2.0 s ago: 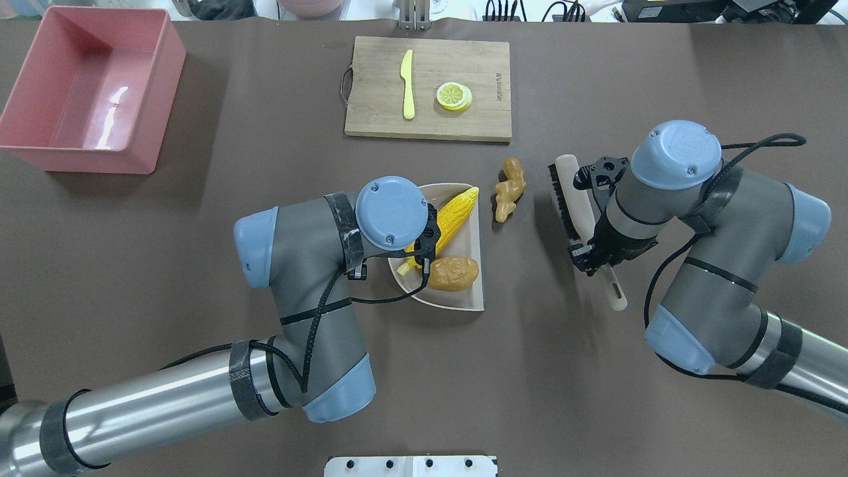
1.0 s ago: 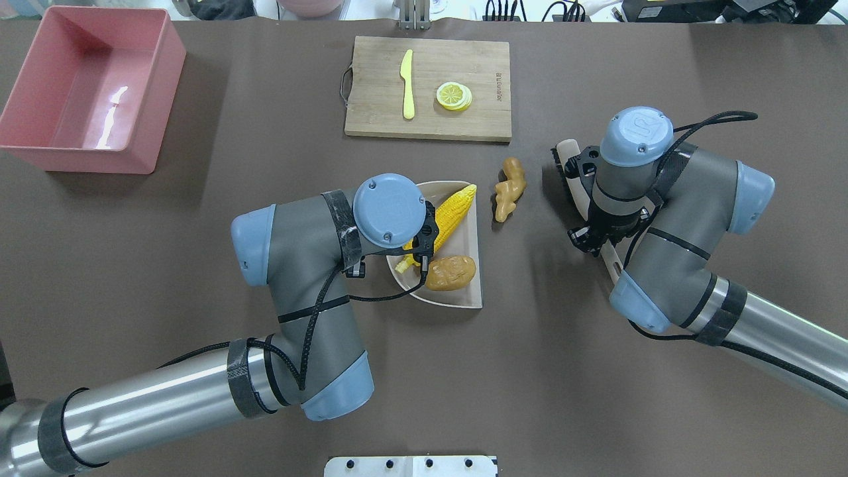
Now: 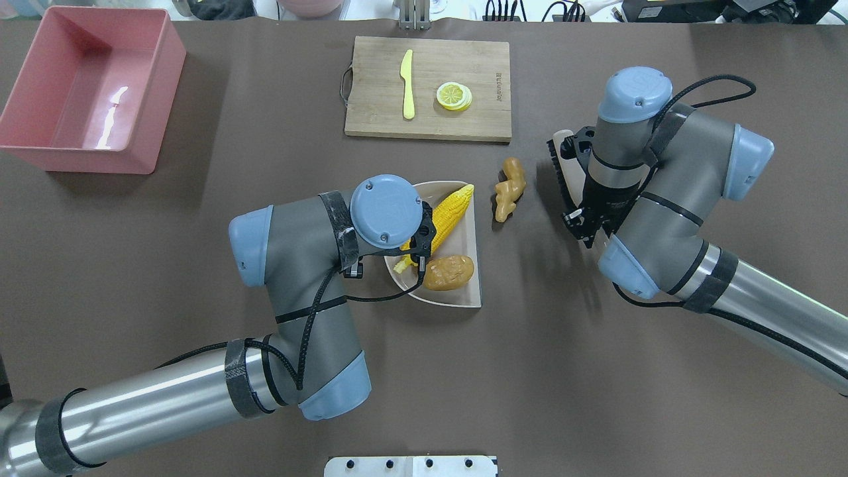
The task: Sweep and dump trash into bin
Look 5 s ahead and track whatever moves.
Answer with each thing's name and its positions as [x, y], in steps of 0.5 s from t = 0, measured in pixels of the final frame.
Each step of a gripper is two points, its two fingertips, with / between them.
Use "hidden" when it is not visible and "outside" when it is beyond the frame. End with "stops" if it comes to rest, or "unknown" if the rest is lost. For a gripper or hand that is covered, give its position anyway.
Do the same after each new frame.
white dustpan: [427, 245] [425, 245] [422, 245] [419, 246] [423, 243] [427, 235] [430, 233] [430, 230] [428, 227] stops
white hand brush with black bristles: [578, 196] [573, 205] [556, 211] [539, 219] [538, 224] [546, 228] [567, 208] [555, 210] [534, 222] [521, 224] [513, 227]
yellow corn cob: [441, 223] [440, 223] [436, 224] [434, 224] [437, 221] [440, 213] [443, 211] [443, 208] stops
brown potato: [448, 272] [446, 272] [443, 273] [442, 273] [445, 270] [451, 263] [453, 260] [453, 257] stops
tan ginger root: [509, 189] [509, 189] [506, 190] [498, 193] [497, 193] [502, 195] [501, 195] [500, 195] [495, 195] [485, 197] [484, 196]
robot's right gripper: [584, 249]/[597, 245] [580, 254]/[593, 251] [563, 262]/[577, 258] [550, 271]/[563, 267] [551, 277]/[565, 272] [557, 285]/[571, 280] [586, 258]/[599, 253] [569, 258]/[582, 254] [549, 276]/[562, 272] [536, 277]/[549, 273] [528, 282]/[541, 277]

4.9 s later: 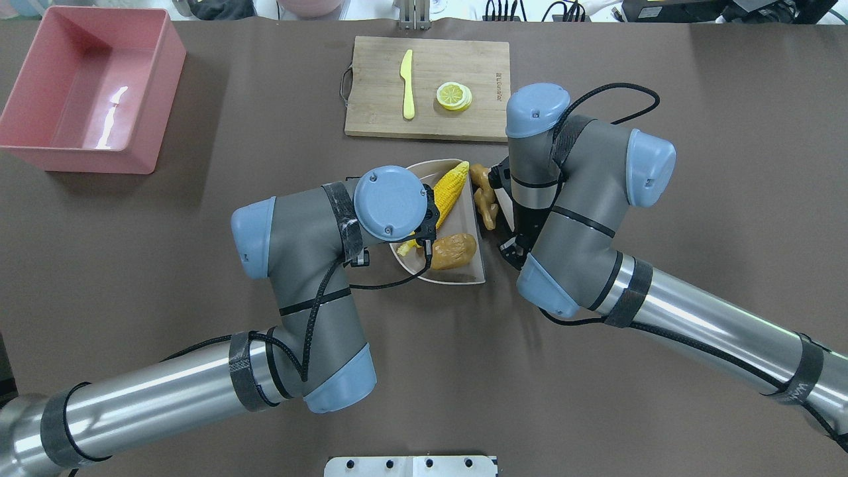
white dustpan: [428, 224] [427, 219] [421, 211] [414, 196] stops
white hand brush with black bristles: [517, 227] [503, 230] [501, 232] [518, 223] [534, 215] [546, 208] [535, 206] [527, 207] stops
yellow corn cob: [441, 203] [439, 198] [433, 190] [425, 172] [428, 170] [432, 171] [432, 173] [434, 177] stops
brown potato: [452, 252] [448, 247] [443, 239] [438, 222] [440, 220] [443, 220] stops
robot's left gripper: [353, 221]/[354, 239] [351, 218]/[352, 236] [345, 209]/[346, 227] [339, 194]/[340, 212] [341, 195]/[343, 213] [345, 196]/[347, 214] [344, 198]/[345, 215] [344, 199]/[345, 217] [355, 205]/[358, 223] [348, 200]/[351, 218] [348, 203]/[350, 221]
robot's right gripper: [531, 280]/[544, 275] [518, 286]/[531, 281] [514, 288]/[528, 283] [527, 285]/[541, 280] [554, 266]/[568, 261] [563, 259]/[576, 254] [548, 254]/[561, 250] [537, 260]/[550, 256] stops

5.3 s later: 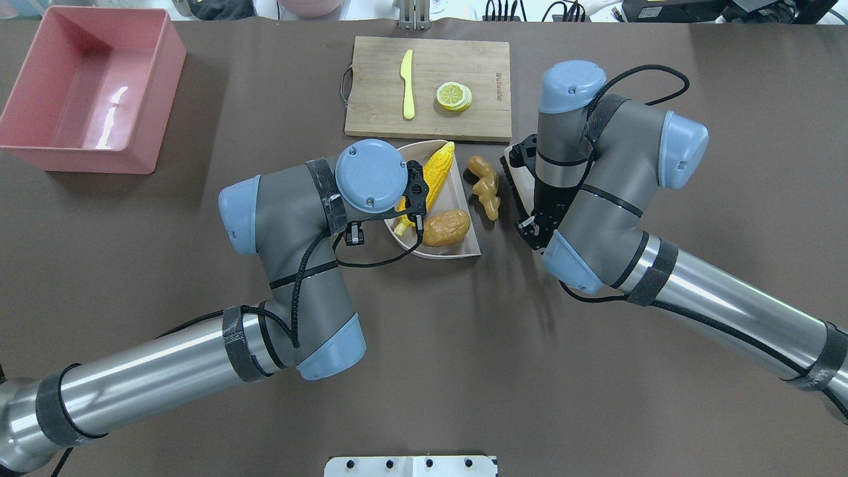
white dustpan: [417, 200] [418, 202] [417, 203] [418, 203] [421, 206] [425, 212] [428, 216] [430, 217] [428, 215] stops
white hand brush with black bristles: [530, 209] [515, 223] [492, 231] [476, 233] [474, 230] [477, 228] [496, 222] [514, 213] [525, 202] [535, 191] [524, 210]
yellow corn cob: [431, 183] [432, 185] [431, 185] [431, 184] [435, 188] [437, 196] [441, 198] [443, 198] [442, 197] [440, 195] [436, 191]
tan ginger root: [485, 187] [478, 189] [465, 188] [456, 184] [459, 187] [468, 191] [478, 193] [484, 194] stops
robot's left gripper: [350, 203]/[352, 221] [350, 204]/[352, 222] [348, 204]/[350, 222] [349, 204]/[351, 222] [355, 205]/[357, 223] [359, 214]/[361, 231] [361, 221]/[363, 239] [363, 223]/[365, 240] [362, 222]/[364, 240] [359, 220]/[361, 237] [356, 214]/[358, 232]
robot's right gripper: [544, 263]/[557, 259] [534, 272]/[547, 268] [505, 287]/[518, 282] [489, 292]/[503, 288] [481, 291]/[495, 287] [486, 290]/[500, 285] [506, 285]/[521, 280] [530, 270]/[545, 266] [562, 242]/[576, 239] [550, 236]/[564, 233] [537, 263]/[550, 258]

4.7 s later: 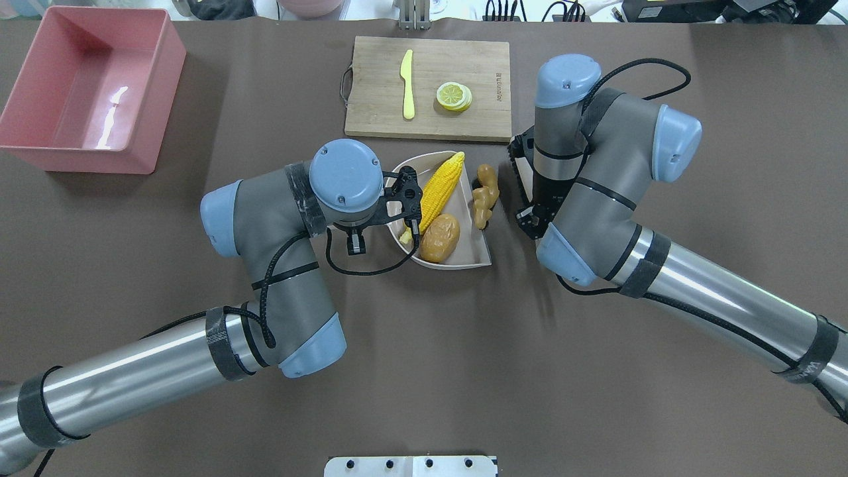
white hand brush with black bristles: [533, 201] [514, 217] [489, 222] [471, 224] [464, 221] [461, 219] [469, 212] [526, 192] [532, 193] [535, 195] [528, 199]
tan ginger root: [485, 195] [481, 195] [466, 195] [457, 195] [456, 196] [458, 196] [471, 197] [489, 198] stops
robot's right gripper: [544, 248]/[557, 244] [527, 267]/[540, 262] [497, 276]/[510, 271] [486, 279]/[499, 274] [478, 277]/[492, 273] [472, 275]/[486, 270] [486, 267]/[501, 262] [535, 246]/[550, 242] [559, 240]/[573, 236] [548, 246]/[561, 242] [544, 251]/[557, 247]

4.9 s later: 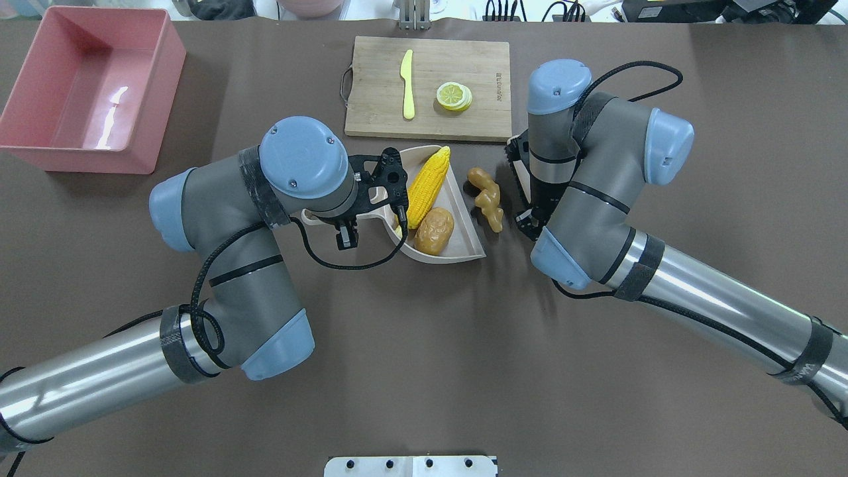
white dustpan: [420, 207] [426, 212] [432, 217] [437, 221] [437, 220] [441, 220] [450, 221] [464, 219] [478, 210] [448, 165] [367, 89]
white hand brush with black bristles: [531, 197] [518, 205] [505, 212] [490, 219] [480, 219] [480, 213] [493, 197] [531, 166] [593, 124] [644, 88] [698, 61]
yellow corn cob: [425, 188] [432, 192] [438, 196] [443, 198] [436, 192] [438, 190] [446, 191] [457, 193] [467, 184] [436, 139] [358, 61]
brown potato: [433, 231] [440, 237] [446, 243] [451, 248] [452, 248] [459, 247] [469, 246] [484, 244] [499, 233] [471, 185] [393, 102]
tan ginger root: [486, 199] [480, 202] [474, 204] [467, 207] [458, 206] [460, 205] [467, 204] [478, 202] [491, 192] [465, 145] [392, 67]
robot's left gripper: [352, 208]/[355, 227] [366, 222]/[368, 241] [373, 225]/[376, 243] [373, 224]/[375, 243] [374, 223]/[377, 241] [381, 220]/[384, 238] [387, 219]/[390, 238] [397, 223]/[401, 242] [412, 214]/[417, 234] [386, 181]/[391, 201] [292, 100]/[298, 120]
robot's right gripper: [544, 250]/[558, 246] [545, 254]/[558, 250] [532, 257]/[546, 253] [503, 274]/[516, 269] [490, 277]/[503, 272] [489, 276]/[502, 271] [500, 260]/[514, 256] [524, 236]/[539, 232] [584, 191]/[600, 190] [628, 158]/[645, 158] [675, 131]/[693, 132]

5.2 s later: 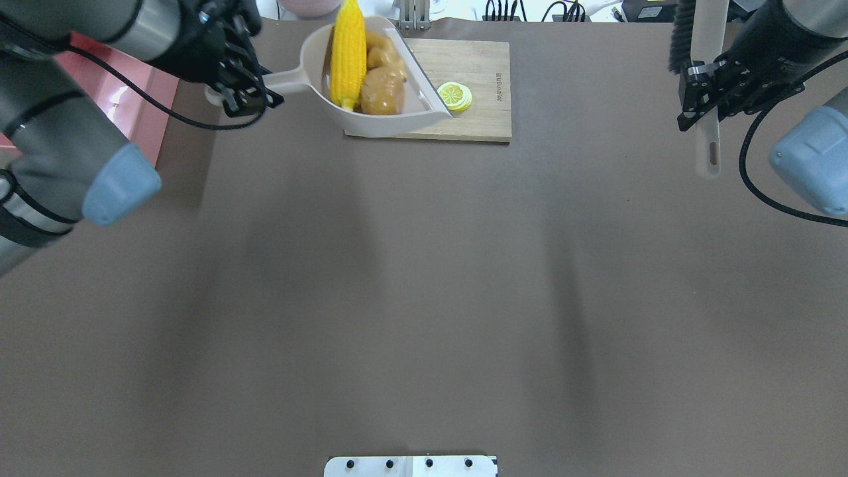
white dustpan: [355, 80] [219, 3] [120, 8] [41, 18] [12, 28] [9, 25] [13, 26] [13, 41] [11, 50] [11, 57] [11, 62]
white hand brush with black bristles: [704, 57] [718, 46] [716, 47] [716, 53] [715, 54] [715, 53] [717, 51] [718, 53] [721, 55] [724, 58] [727, 60]
yellow corn cob: [347, 52] [205, 4] [110, 8] [44, 11] hidden hidden hidden hidden hidden [76, 76] [119, 109]
brown potato: [382, 91] [244, 10] [151, 18] [55, 23] [1, 27] hidden [3, 25] [29, 51] [86, 80] [125, 96] [137, 93]
tan ginger root: [382, 56] hidden [165, 2] [65, 4] [3, 5] hidden [3, 4] [19, 14] [53, 22] [87, 35] [124, 55]
robot's left gripper: [247, 63]/[253, 83] [124, 8]/[132, 29] [32, 26]/[41, 47] outside outside outside outside outside outside outside outside
robot's right gripper: [682, 124]/[700, 125] [693, 112]/[711, 113] [691, 112]/[709, 112] [693, 120]/[711, 119] [693, 119]/[712, 117] [693, 117]/[712, 115] [696, 115]/[715, 113] [696, 117]/[714, 116] [697, 118]/[715, 117] [701, 122]/[720, 120] [704, 123]/[723, 121]

